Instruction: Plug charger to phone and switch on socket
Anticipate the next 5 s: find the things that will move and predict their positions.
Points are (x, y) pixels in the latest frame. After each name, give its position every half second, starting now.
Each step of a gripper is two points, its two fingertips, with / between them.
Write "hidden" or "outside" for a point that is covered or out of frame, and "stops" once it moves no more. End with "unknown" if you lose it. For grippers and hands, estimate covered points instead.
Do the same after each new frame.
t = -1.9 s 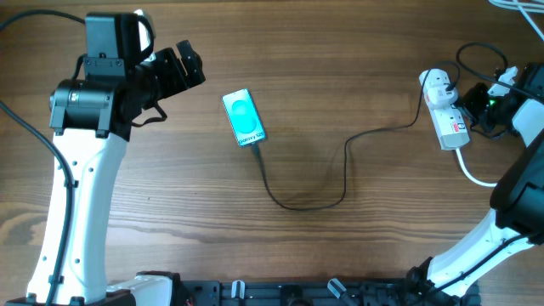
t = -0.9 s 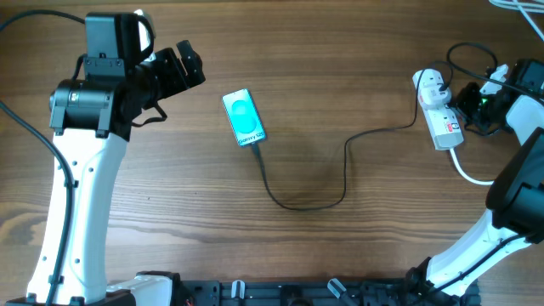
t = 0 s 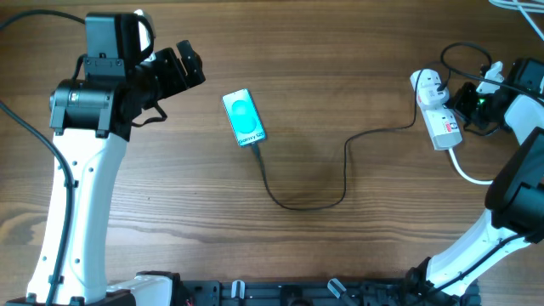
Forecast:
robot's right gripper: (445, 104)/(445, 104) (444, 105)/(444, 105) (441, 105)/(441, 105) (441, 103)/(441, 103) (450, 92)/(450, 92) (452, 96)/(452, 96) (448, 99)/(448, 99) (444, 90)/(460, 105) (447, 95)/(467, 110) (444, 95)/(471, 109) (443, 98)/(462, 107)

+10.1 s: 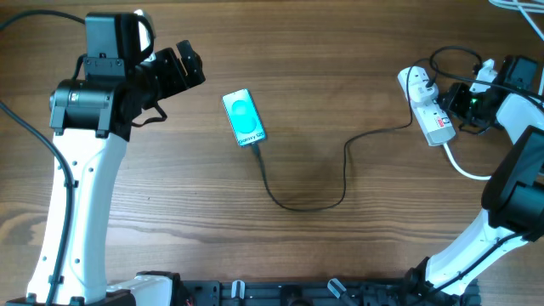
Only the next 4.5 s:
robot's left gripper: (155, 79)/(199, 62) (155, 79)/(199, 62) (155, 79)/(199, 62) (155, 79)/(199, 62) (155, 79)/(199, 62) (155, 80)/(199, 63) (155, 80)/(199, 63) (155, 80)/(199, 63) (115, 114)/(164, 102) (148, 162)/(193, 162)
robot's right gripper: (438, 101)/(454, 109) (434, 101)/(450, 109) (469, 78)/(492, 93) (429, 91)/(468, 92) (449, 97)/(492, 114) (415, 145)/(454, 153) (408, 151)/(445, 158) stops

